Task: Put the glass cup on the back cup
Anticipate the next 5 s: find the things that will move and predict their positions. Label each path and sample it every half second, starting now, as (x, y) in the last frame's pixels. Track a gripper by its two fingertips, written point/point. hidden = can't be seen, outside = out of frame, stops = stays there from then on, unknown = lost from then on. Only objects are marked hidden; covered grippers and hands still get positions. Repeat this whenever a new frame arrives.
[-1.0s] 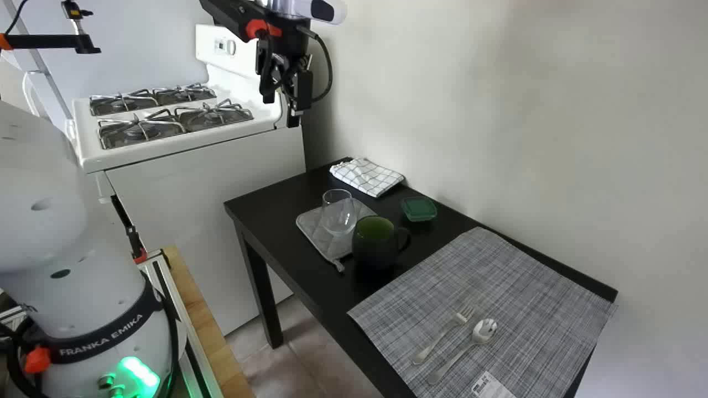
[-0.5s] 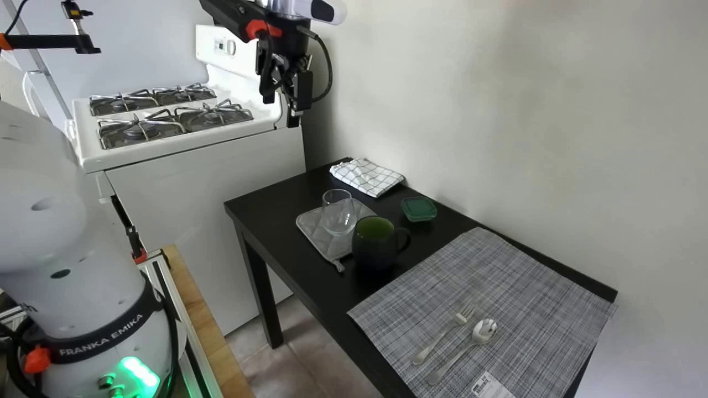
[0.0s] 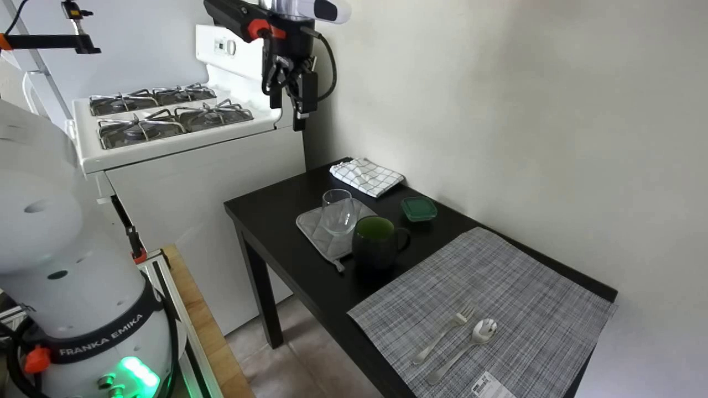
clear glass cup: (338, 212) (338, 212) (338, 212) (338, 212) (338, 212) (338, 212) (338, 212) (340, 212) (345, 203) (349, 177) (363, 174)
gripper: (299, 130)/(277, 110) (355, 159)/(332, 147) (360, 182)/(337, 171) (361, 193)/(338, 182) (363, 201)/(341, 190) (359, 209)/(340, 199) (354, 213)/(344, 207) (349, 212)/(348, 211) (353, 207)/(352, 207) (360, 174)/(359, 173) (371, 165)/(370, 165)

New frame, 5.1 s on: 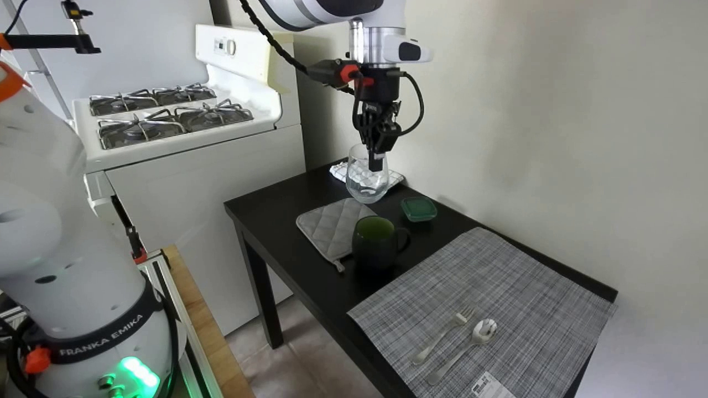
clear glass cup: (367, 174) (372, 191) (372, 201) (374, 206) (375, 209) stops
gripper: (377, 171)/(376, 170) (381, 190)/(380, 190) (382, 200)/(381, 199) (384, 204)/(383, 203) (385, 208)/(384, 207) (389, 210)/(388, 209) (387, 212)/(385, 211) (391, 211)/(378, 201) (401, 183)/(380, 171) (409, 130)/(386, 123) (405, 98)/(385, 94)

